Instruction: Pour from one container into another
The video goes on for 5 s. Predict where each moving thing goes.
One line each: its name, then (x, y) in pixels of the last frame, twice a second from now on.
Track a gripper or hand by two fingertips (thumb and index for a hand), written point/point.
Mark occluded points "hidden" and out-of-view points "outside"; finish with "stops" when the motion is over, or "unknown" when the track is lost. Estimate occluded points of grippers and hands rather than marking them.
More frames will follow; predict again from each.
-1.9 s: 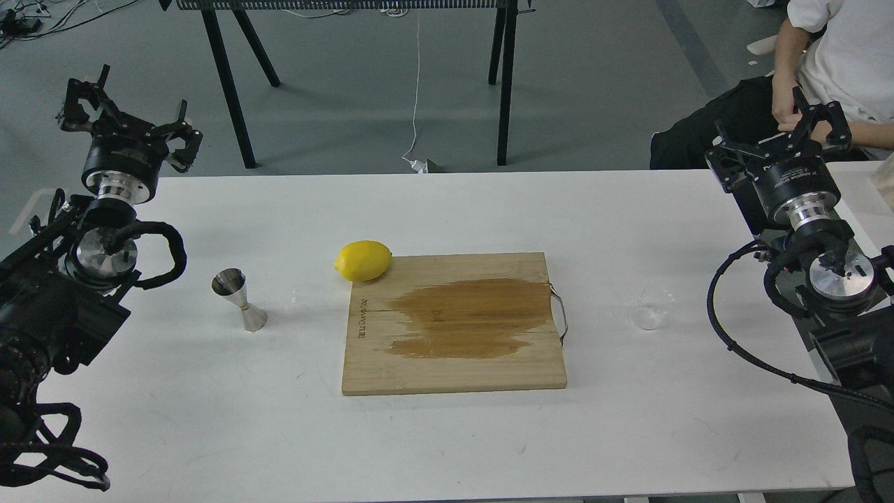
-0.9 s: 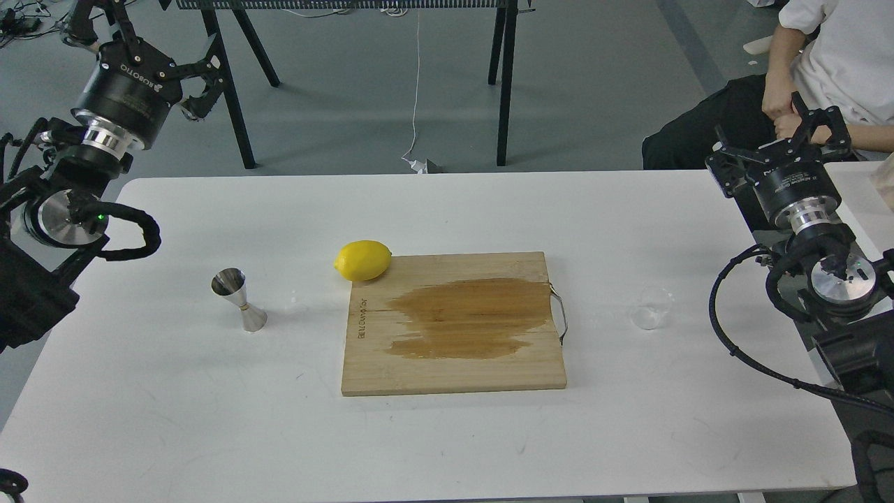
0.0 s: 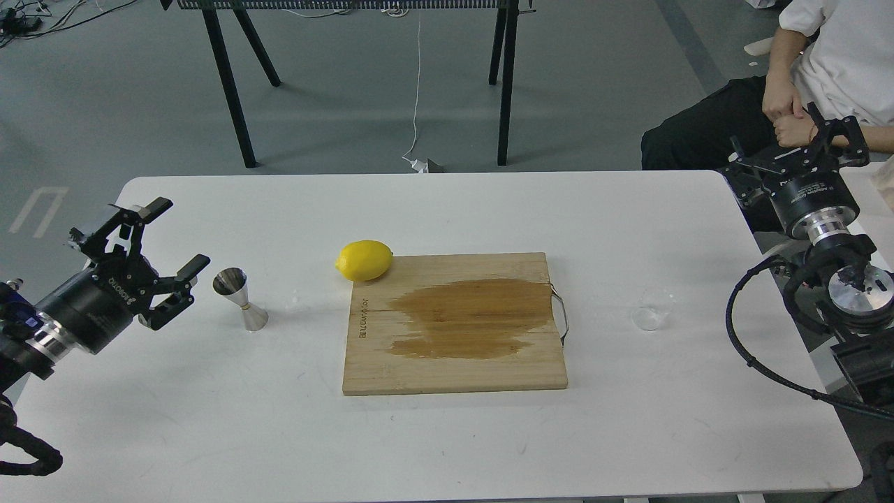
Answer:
steel double-cone jigger: (239, 299) (239, 299) (239, 299) (239, 299) (239, 299) (239, 299) (239, 299) (269, 281) (336, 234) (403, 188) (460, 251)
robot's left gripper: (170, 200)/(207, 252) (178, 251)/(163, 281) (183, 309)/(143, 307) (239, 343)/(202, 327) (259, 316)/(230, 303) (256, 309)/(235, 300) (262, 303)/(244, 296) (258, 300)/(255, 299) (262, 255)/(259, 254) (386, 155)/(384, 152) (481, 265)/(479, 262)
robot's right gripper: (812, 104)/(740, 134) (818, 121)/(746, 150) (818, 126)/(746, 154) (816, 129)/(745, 158) (815, 132)/(745, 161) (815, 136)/(745, 164) (814, 136)/(745, 164) (815, 135)/(745, 164) (825, 128)/(753, 157) (885, 155)/(805, 181) outside/(816, 187)

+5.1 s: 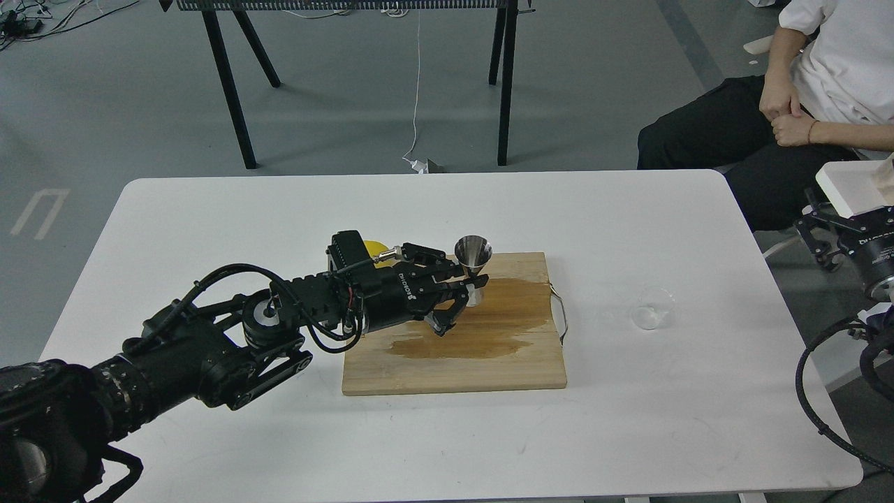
steel double-cone jigger: (472, 270) (465, 286) (454, 285) (458, 287) (457, 292) stops
robot's left gripper: (484, 276)/(482, 273) (477, 294)/(475, 291) (464, 294)/(460, 288) (469, 296)/(463, 287) (471, 299)/(462, 285) (472, 305)/(456, 281) (461, 317)/(441, 287) (388, 314)/(367, 283) (308, 215)/(278, 201) (240, 84)/(245, 129) (143, 64)/(198, 113)
robot's right gripper: outside/(816, 186) outside/(819, 184) outside/(818, 184) outside/(817, 184) (893, 160)/(812, 187) outside/(813, 186) outside/(813, 183) outside/(826, 176) outside/(827, 160) (870, 163)/(791, 194) (839, 207)/(765, 233)

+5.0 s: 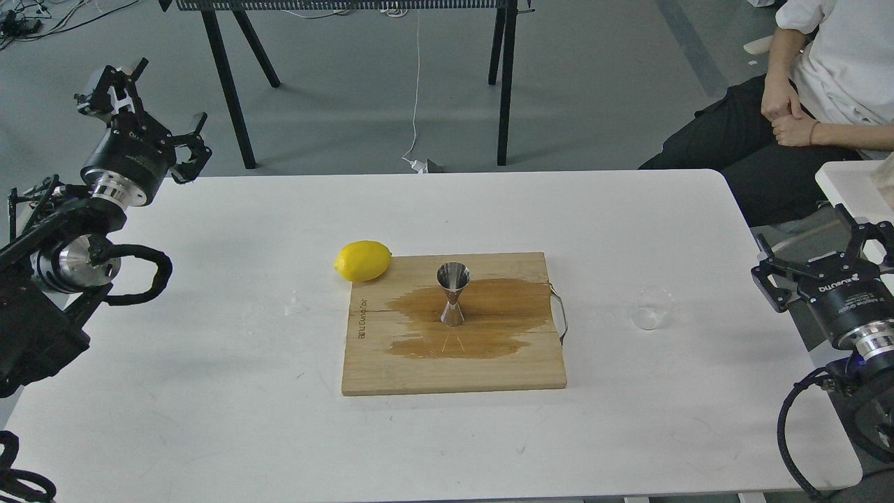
human hand on the left: (800, 115)/(781, 124) (789, 113)/(770, 124) (780, 113)/(760, 124) stops
human hand on the right: (784, 116)/(773, 124) (773, 117)/(763, 126) (764, 117)/(754, 126) stops
robot's left gripper: (143, 64)/(197, 114) (156, 64)/(211, 113) (158, 67)/(213, 116) (163, 68)/(218, 117) (163, 69)/(217, 118) (166, 72)/(220, 121) stops
robot's right gripper: (841, 205)/(767, 231) (766, 254)/(703, 269) (737, 275)/(678, 292) (690, 286)/(636, 303) (690, 296)/(635, 311) (692, 311)/(639, 325) (686, 309)/(638, 321) (684, 301)/(638, 312) (674, 296)/(632, 306) (670, 299)/(631, 309) (658, 301)/(638, 306)

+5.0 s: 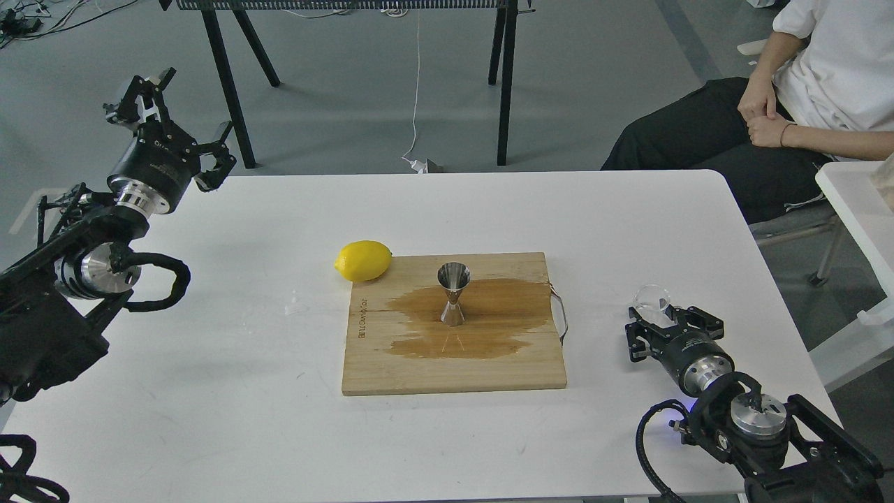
small clear glass cup: (652, 307) (643, 264) (568, 227) (513, 219) (493, 230) (473, 240) (461, 245) (465, 239) (465, 244) (462, 246) (457, 245)
robot's right gripper: (658, 301)/(638, 306) (643, 254)/(623, 261) (580, 217)/(562, 231) (526, 203)/(512, 221) (495, 201)/(486, 221) (480, 208)/(475, 228) (465, 217)/(463, 237) (471, 212)/(471, 230) (469, 219)/(472, 236) (465, 219)/(470, 235) (458, 220)/(464, 234)

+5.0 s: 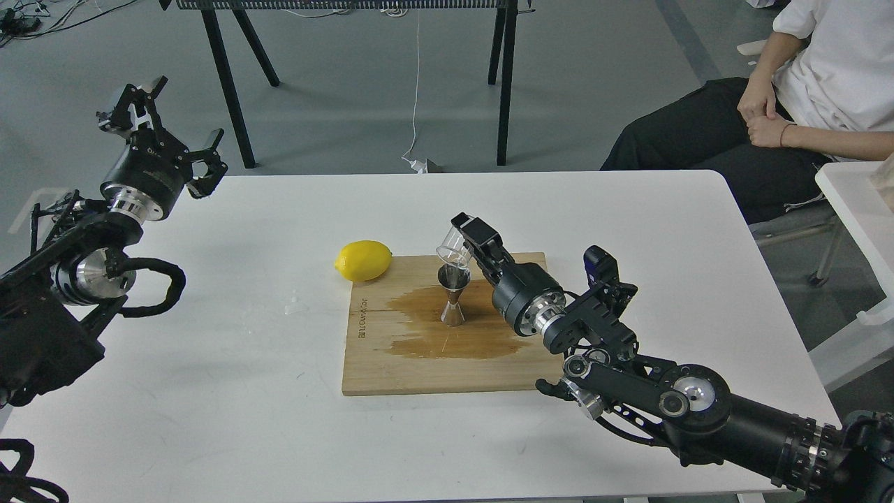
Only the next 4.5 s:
small clear glass cup: (457, 245) (451, 242) (498, 239) (559, 244) (629, 254) (629, 276) (627, 297) stops
robot's right gripper: (458, 220)/(464, 234) (444, 222)/(453, 234) (477, 202)/(483, 217) (561, 204)/(550, 224) (634, 246)/(615, 256) (639, 280)/(620, 284) (632, 295)/(609, 300) (640, 295)/(607, 303) (651, 298)/(608, 308) (668, 256)/(616, 272)

